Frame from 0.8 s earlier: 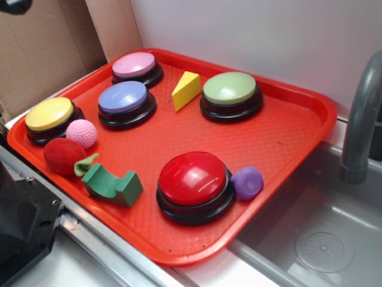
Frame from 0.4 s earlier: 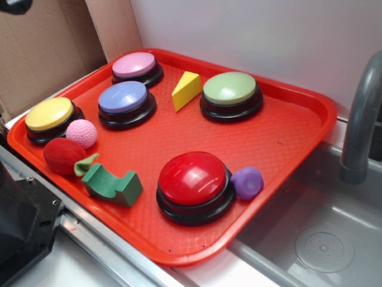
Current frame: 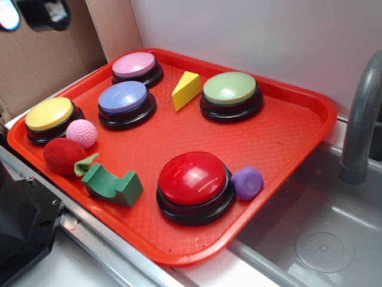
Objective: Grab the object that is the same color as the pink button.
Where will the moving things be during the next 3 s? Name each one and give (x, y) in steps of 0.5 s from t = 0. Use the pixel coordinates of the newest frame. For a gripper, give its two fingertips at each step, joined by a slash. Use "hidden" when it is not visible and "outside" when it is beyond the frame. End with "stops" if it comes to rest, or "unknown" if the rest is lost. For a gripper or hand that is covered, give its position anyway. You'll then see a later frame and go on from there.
pink dimpled ball: (82, 134) (82, 134) (82, 134) (82, 134) (81, 134) (82, 125) (96, 75)
robot's right gripper: (18, 33)/(59, 31) (51, 81)/(95, 71) (65, 110)/(106, 104) (67, 134)/(107, 132) (72, 145)/(107, 144) (78, 144)/(104, 142) (93, 89)/(119, 90)

